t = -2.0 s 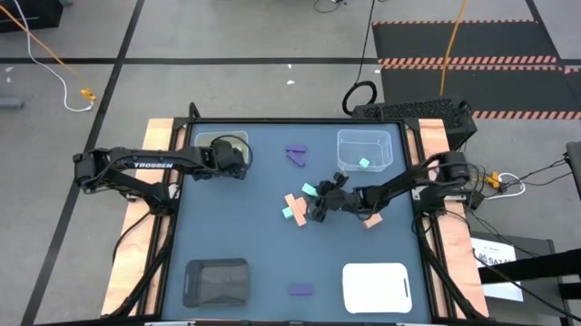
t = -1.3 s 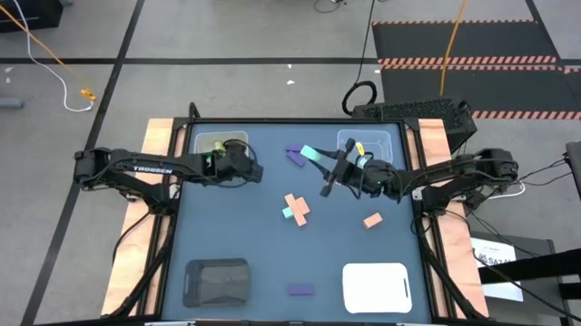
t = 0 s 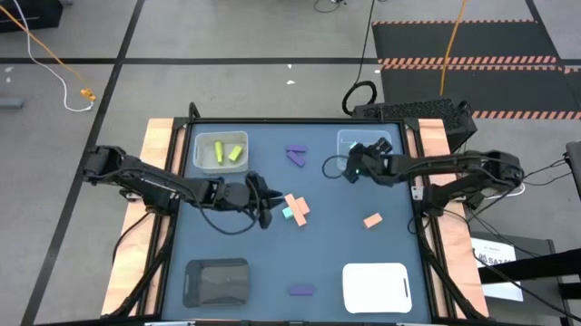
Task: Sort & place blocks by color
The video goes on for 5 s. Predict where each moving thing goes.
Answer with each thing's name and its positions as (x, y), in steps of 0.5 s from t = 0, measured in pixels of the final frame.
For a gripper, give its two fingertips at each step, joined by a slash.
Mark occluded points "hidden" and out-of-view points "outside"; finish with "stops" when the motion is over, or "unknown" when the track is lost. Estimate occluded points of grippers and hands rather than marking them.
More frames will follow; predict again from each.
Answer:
long teal block: (357, 148) hidden hidden hidden hidden hidden hidden hidden (369, 148) stops
teal cube: (288, 213) (288, 213) (288, 213) (288, 213) (288, 213) (289, 210) (294, 196) (296, 180) stops
robot's left gripper: (283, 195)/(285, 200) (284, 202)/(287, 207) (284, 204)/(288, 217) (284, 204)/(289, 219) (286, 206)/(291, 221) (288, 211)/(291, 218) (298, 190)/(300, 199) (296, 175)/(299, 183) (296, 172)/(299, 180) stops
robot's right gripper: (356, 154)/(361, 150) (360, 154)/(368, 148) (356, 156)/(365, 149) (351, 152)/(360, 145) (350, 151)/(359, 144) (350, 151)/(359, 144) (342, 150)/(351, 142) (314, 166)/(314, 160) (305, 175)/(306, 169) (298, 176)/(298, 171) (297, 172)/(298, 170)

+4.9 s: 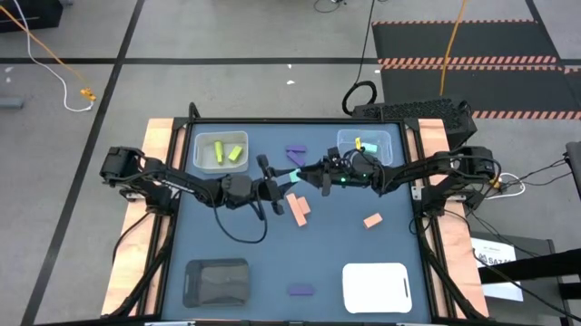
teal cube: (295, 176) (295, 174) (296, 171) (295, 169) (297, 172) (296, 168) (302, 162) (317, 156) (335, 154) (353, 153) (351, 154)
robot's left gripper: (296, 171)/(298, 180) (296, 170)/(298, 179) (295, 167)/(298, 175) (295, 166)/(298, 174) (297, 167)/(299, 176) (296, 164)/(299, 173) (291, 163)/(296, 174) (282, 160)/(292, 172) (282, 165)/(290, 174) (290, 183)/(296, 193) (287, 194)/(290, 206)
robot's right gripper: (297, 172)/(298, 169) (297, 174)/(298, 169) (297, 174)/(298, 169) (297, 170)/(298, 167) (296, 171)/(297, 165) (293, 170)/(295, 167) (297, 165)/(298, 161) (315, 152)/(317, 147) (334, 147)/(338, 141) (352, 155)/(358, 150) (352, 156)/(359, 150)

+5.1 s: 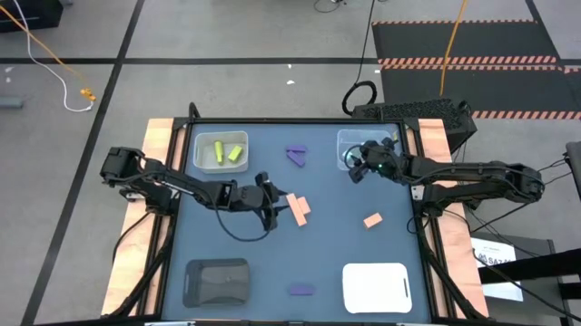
robot's left gripper: (288, 195)/(290, 207) (293, 196)/(293, 208) (298, 196)/(297, 206) (295, 196)/(292, 206) (302, 198)/(298, 208) (299, 198)/(294, 213) (299, 201)/(295, 215) (294, 204)/(292, 220) (293, 198)/(293, 216) (293, 204)/(292, 222) (295, 206)/(296, 217)

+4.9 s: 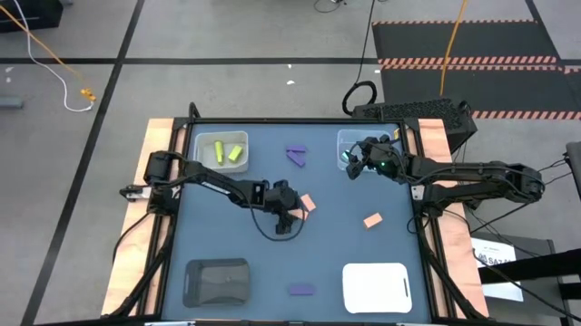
long orange block: (291, 211) (292, 206) (303, 194) (308, 176) (311, 177) (308, 194) (270, 244) (220, 284) (210, 286) (212, 291) (212, 291)
robot's left gripper: (295, 203)/(296, 217) (298, 205)/(300, 211) (309, 191)/(312, 198) (312, 170)/(316, 177) (314, 170)/(318, 177) (315, 184)/(318, 192) (278, 243)/(278, 249) (220, 288)/(224, 294) (208, 267)/(221, 282) (208, 282)/(221, 294) (217, 291)/(226, 301)
robot's right gripper: (346, 152)/(356, 144) (346, 152)/(356, 144) (346, 152)/(356, 144) (340, 146)/(350, 136) (334, 147)/(342, 139) (329, 163)/(333, 154) (328, 177)/(332, 166) (339, 215)/(340, 202) (363, 211)/(364, 197) (367, 223)/(366, 209) (369, 228)/(370, 215)

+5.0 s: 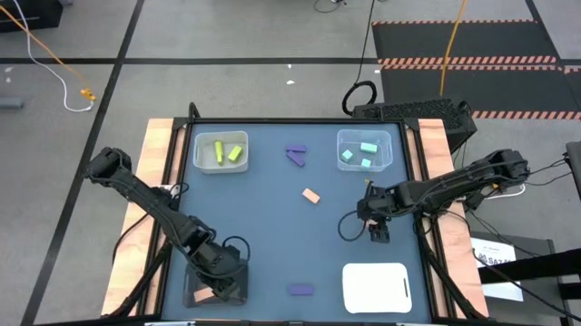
short orange block: (372, 220) (372, 220) (356, 211) (337, 199) (317, 187) (310, 189) (302, 191) (300, 193) (290, 217) (241, 267) (226, 282)
robot's left gripper: (217, 291)/(226, 301) (226, 295)/(234, 304) (267, 276)/(268, 287) (293, 194)/(298, 209) (302, 178)/(306, 197) (306, 179)/(308, 197) (308, 182)/(309, 197) (308, 189)/(308, 198) (303, 207)/(303, 216) (251, 267)/(255, 271) (225, 270)/(231, 275)
robot's right gripper: (369, 228)/(370, 215) (374, 225)/(374, 213) (364, 223)/(364, 216) (318, 197)/(319, 190) (311, 190)/(312, 183) (303, 198)/(303, 190) (295, 201)/(295, 193) (297, 205)/(297, 192) (313, 202)/(317, 187) (308, 201)/(313, 188) (311, 195)/(317, 183)

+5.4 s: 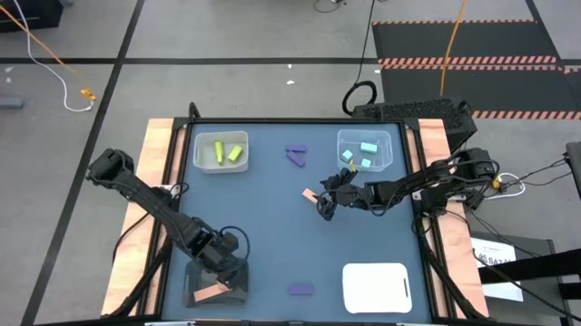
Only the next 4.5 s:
short orange block: (223, 286) (230, 294) stops
short orange block: (310, 196) (310, 196) (306, 195) (305, 195) (305, 195) (306, 189) (307, 180) (307, 158) (304, 152) (302, 166)
robot's left gripper: (221, 272)/(230, 280) (219, 274)/(229, 283) (220, 275)/(229, 283) (224, 280)/(233, 287) (248, 266)/(254, 273) (278, 226)/(281, 235) (278, 198)/(283, 209) (279, 182)/(288, 191) (287, 168)/(296, 177) (293, 162)/(301, 171)
robot's right gripper: (313, 195)/(320, 183) (311, 197)/(319, 186) (304, 197)/(311, 186) (303, 197)/(313, 184) (301, 202)/(311, 189) (305, 196)/(311, 189) (305, 183)/(308, 179) (304, 158)/(308, 152) (304, 153)/(307, 147) (301, 171)/(302, 165)

